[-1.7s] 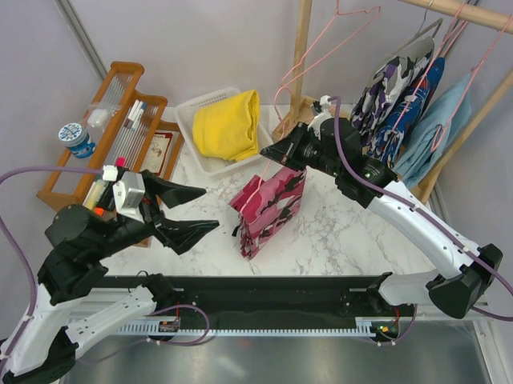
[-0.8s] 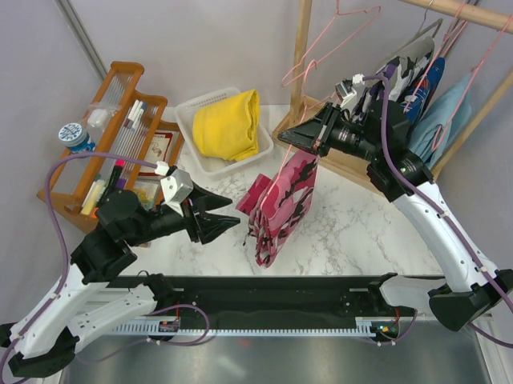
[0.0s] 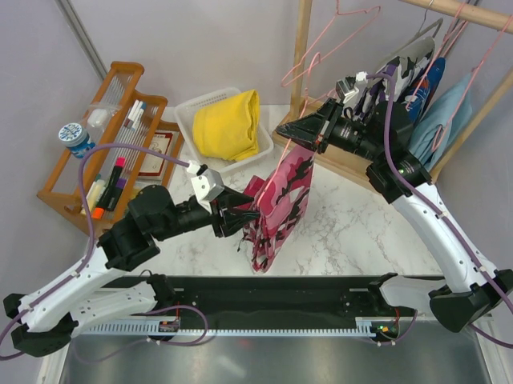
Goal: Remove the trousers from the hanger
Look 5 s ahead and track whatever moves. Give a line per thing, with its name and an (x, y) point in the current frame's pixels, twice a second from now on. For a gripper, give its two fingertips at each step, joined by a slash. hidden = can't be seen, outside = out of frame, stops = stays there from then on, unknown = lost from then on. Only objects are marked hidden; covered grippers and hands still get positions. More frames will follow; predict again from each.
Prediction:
pink camouflage trousers: (278, 204) (282, 202) (279, 203) (269, 194) (260, 180) (257, 145) (234, 114) (206, 114) (228, 126) (235, 125) (237, 123)
pink wire hanger: (293, 139) (296, 141) (298, 147) (303, 154) (307, 164) (307, 189) (309, 202) (309, 205) (309, 204) stops
robot's left gripper: (255, 199)/(261, 212) (259, 199)/(261, 201) (255, 190)/(255, 190) (240, 166)/(240, 166) (238, 130)/(238, 130) (239, 91)/(239, 91) (210, 57)/(210, 57) (202, 55)/(202, 55) (237, 76)/(237, 76) (231, 81)/(242, 87) (209, 81)/(232, 88)
robot's right gripper: (280, 128)/(280, 128) (282, 129)/(282, 129) (287, 136)/(287, 136) (293, 148)/(293, 148) (293, 164)/(293, 164) (294, 189)/(294, 189) (296, 202)/(296, 202) (299, 207)/(299, 207) (297, 207)/(297, 207) stops

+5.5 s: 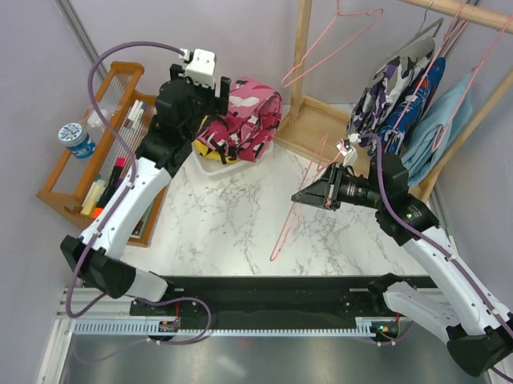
pink wire hanger: (305, 192) (296, 189) (291, 187) (290, 186) (294, 183) (288, 165) (310, 113) (338, 72) (345, 66) stops
robot's left gripper: (196, 81)/(226, 88) (242, 165)/(253, 185) (271, 206)/(280, 225) (280, 211)/(286, 218) (287, 215)/(287, 215) (284, 203)/(284, 203) (298, 151)/(298, 151) (335, 97)/(335, 97) stops
robot's right gripper: (294, 197)/(294, 197) (287, 193)/(287, 193) (278, 193)/(278, 193) (277, 193)/(277, 193) (277, 191)/(277, 192) (289, 188)/(304, 189) (329, 211)/(343, 208) (339, 216)/(353, 215) (317, 149)/(333, 150) (315, 127)/(328, 130) (307, 125)/(315, 127)

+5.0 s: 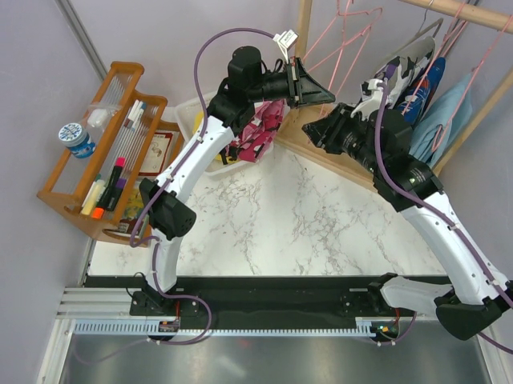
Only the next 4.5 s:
pink wire hanger: (341, 65) (341, 59) (341, 52) (342, 46) (345, 41) (346, 48) (346, 50) (348, 49) (356, 46) (353, 43)
robot's left gripper: (334, 99)/(334, 99) (328, 100)/(332, 97) (294, 92)/(306, 88) (228, 128)/(243, 136) (211, 170)/(224, 181) (209, 181)/(221, 193) (208, 184)/(221, 195) (211, 188)/(224, 198) (217, 194)/(230, 202) (225, 230)/(235, 239)
robot's right gripper: (306, 126)/(314, 128) (306, 127)/(306, 127) (302, 120)/(302, 120) (296, 97)/(296, 97) (297, 71)/(297, 71) (296, 71)/(296, 71) (297, 73)/(297, 73) (288, 88)/(299, 102) (298, 120)/(322, 130) (281, 216)/(303, 214)

